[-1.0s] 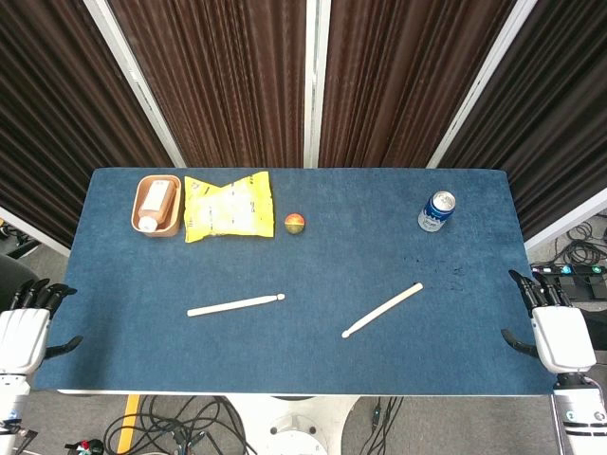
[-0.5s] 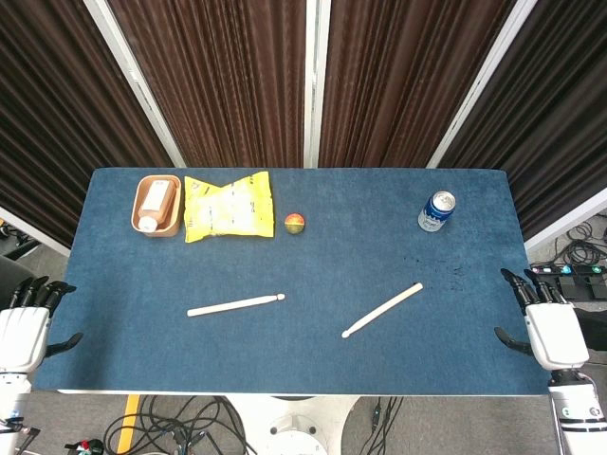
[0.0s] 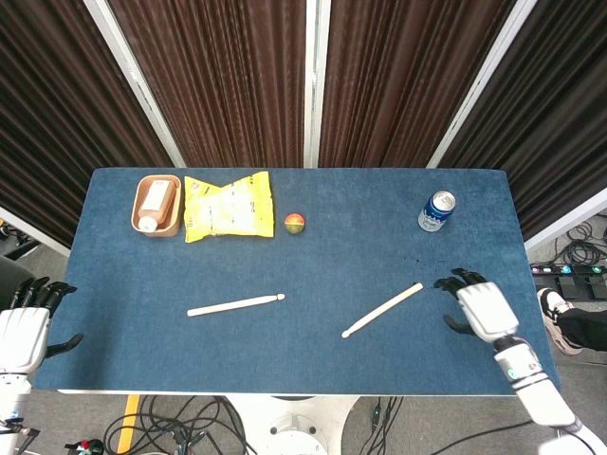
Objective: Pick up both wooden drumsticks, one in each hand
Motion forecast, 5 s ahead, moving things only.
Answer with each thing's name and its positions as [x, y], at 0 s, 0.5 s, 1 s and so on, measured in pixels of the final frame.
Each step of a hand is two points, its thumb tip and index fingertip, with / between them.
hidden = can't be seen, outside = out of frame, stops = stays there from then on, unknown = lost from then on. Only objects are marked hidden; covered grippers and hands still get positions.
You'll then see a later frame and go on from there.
wooden drumstick: [236, 305] [236, 305] [236, 305] [236, 305] [236, 305] [236, 305] [236, 305] [236, 305] [236, 305] [237, 300] [244, 290]
wooden drumstick: [382, 310] [382, 310] [382, 310] [382, 310] [377, 302] [396, 273] [418, 259] [424, 259] [424, 261] [423, 263] [420, 271]
left robot hand: [82, 335]/[77, 288] [82, 337]/[75, 291] [81, 338]/[74, 292] [82, 337]/[75, 291] [88, 332]/[85, 285] [142, 312]/[147, 274] [191, 319]/[199, 286] [204, 319]/[212, 295] [203, 318]/[210, 299] [204, 317]/[211, 300] [208, 316]/[217, 303]
right robot hand: [445, 317]/[434, 285] [411, 308]/[400, 286] [402, 305]/[392, 289] [403, 304]/[394, 290] [404, 301]/[396, 287] [420, 279]/[415, 266] [443, 272]/[439, 258] [449, 272]/[445, 258] [449, 273]/[445, 260] [448, 276]/[444, 262] [445, 287]/[440, 272]

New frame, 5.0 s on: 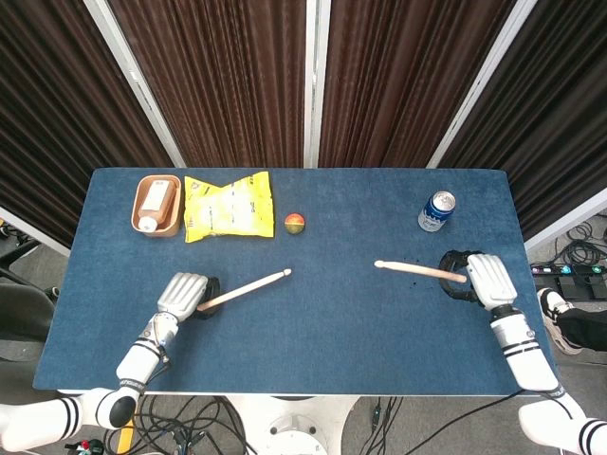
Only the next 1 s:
wooden drumstick: [244, 290] [271, 269] [302, 273]
wooden drumstick: [420, 271] [373, 291] [329, 292]
left robot hand: [208, 316]/[217, 303] [230, 300]/[240, 285] [255, 300]/[267, 285]
right robot hand: [445, 287]/[440, 272] [393, 311]/[386, 297] [350, 314]/[343, 299]

